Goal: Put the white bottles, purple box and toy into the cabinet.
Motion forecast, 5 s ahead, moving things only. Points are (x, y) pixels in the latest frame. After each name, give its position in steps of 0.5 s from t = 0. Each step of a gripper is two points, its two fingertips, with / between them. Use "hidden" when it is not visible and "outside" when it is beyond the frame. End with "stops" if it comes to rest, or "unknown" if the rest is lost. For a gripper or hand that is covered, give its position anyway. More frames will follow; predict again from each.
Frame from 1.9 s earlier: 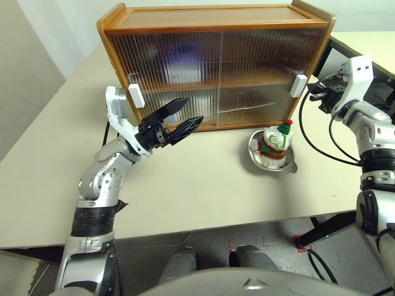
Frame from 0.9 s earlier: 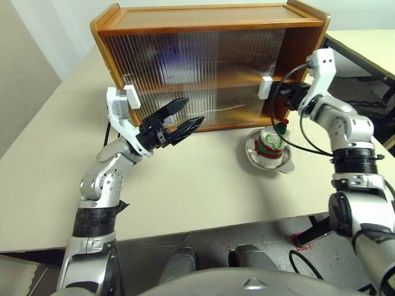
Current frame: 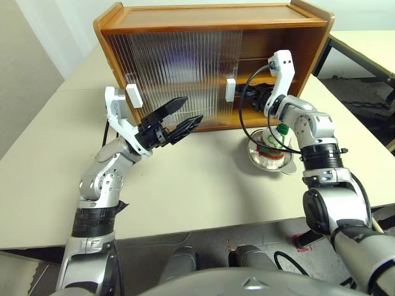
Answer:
white plush toy with green hat: (272, 146) (272, 146) (272, 146) (272, 146) (272, 146) (272, 146) (273, 146) (275, 144) (283, 90) (275, 70) (270, 62)
green carabiner clip: (276, 141) (276, 141) (276, 141) (276, 141) (276, 141) (277, 142) (278, 142) (284, 136) (301, 78) (289, 57) (281, 49)
right gripper: (235, 90)/(236, 87) (253, 79)/(256, 76) (282, 99)/(287, 93) (283, 143)/(294, 130) (277, 150)/(288, 137) (271, 151)/(282, 138) (268, 146)/(279, 137) (273, 139)/(279, 135) (284, 84)/(290, 81) (275, 64)/(281, 62) (269, 55)/(274, 54)

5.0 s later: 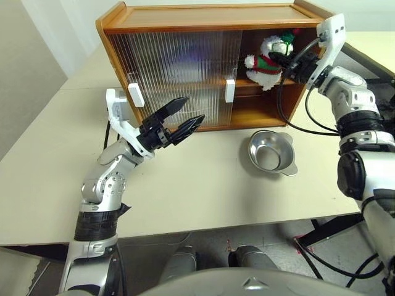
white plush toy with green hat: (270, 61) (263, 57) (260, 54) (260, 59) stops
green carabiner clip: (281, 49) (274, 48) (272, 67) (263, 153) (270, 156) (270, 156) (270, 156) (270, 156) (269, 155) (265, 152) (260, 156)
right gripper: (268, 55)/(274, 53) (262, 53)/(269, 50) (255, 58)/(276, 47) (262, 56)/(282, 46) (274, 70)/(294, 58) (294, 93)/(309, 90) (308, 131)/(303, 119) (296, 159)/(295, 142) (287, 169)/(286, 153) (285, 163)/(284, 157) (286, 167)/(285, 161)

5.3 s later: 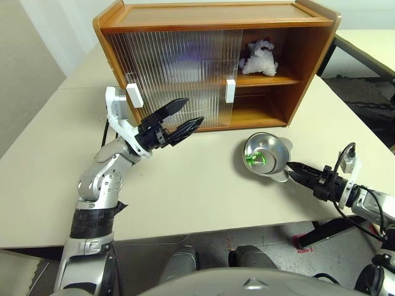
steel bowl with handles: (267, 155) (267, 155) (266, 155) (264, 153) (261, 144) (257, 125) (257, 107) (257, 106) (256, 104) (255, 103) (252, 103)
green carabiner clip: (258, 159) (258, 159) (258, 158) (256, 159) (253, 155) (249, 134) (250, 114) hidden hidden hidden hidden
left gripper: (188, 99)/(204, 117) (188, 99)/(204, 117) (188, 99)/(204, 117) (188, 99)/(203, 118) (188, 99)/(203, 118) (188, 100)/(204, 118) (187, 99)/(202, 118) (182, 98)/(198, 117) (176, 98)/(195, 116) (174, 97)/(193, 115) (182, 97)/(199, 116)
right gripper: (287, 172)/(286, 163) (282, 179)/(283, 164) (278, 178)/(279, 167) (280, 170)/(279, 168) (278, 158)/(277, 156) (273, 137)/(273, 135) (270, 118)/(270, 116) (267, 116)/(269, 111) (264, 114)/(268, 106) (263, 114)/(266, 105) (261, 125)/(261, 122)

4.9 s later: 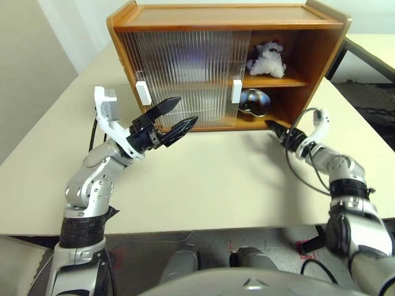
ribbed glass sliding door: (189, 81) (189, 81) (189, 81) (194, 81) (219, 80) (248, 79) (263, 79) stops
left gripper: (181, 97)/(199, 116) (184, 97)/(201, 116) (183, 97)/(200, 116) (182, 97)/(199, 117) (183, 97)/(200, 116) (184, 97)/(201, 116) (186, 98)/(203, 117) (185, 103)/(202, 121) (168, 116)/(187, 130) (119, 141)/(143, 145) (95, 152)/(124, 151)
right gripper: (266, 123)/(265, 120) (239, 129)/(241, 127) (208, 104)/(210, 102) (221, 94)/(224, 93) (247, 94)/(250, 93) (278, 92)/(281, 92) (290, 92)/(294, 92) (290, 101)/(299, 99) (296, 121)/(315, 117) (301, 132)/(329, 128) (299, 132)/(326, 128)

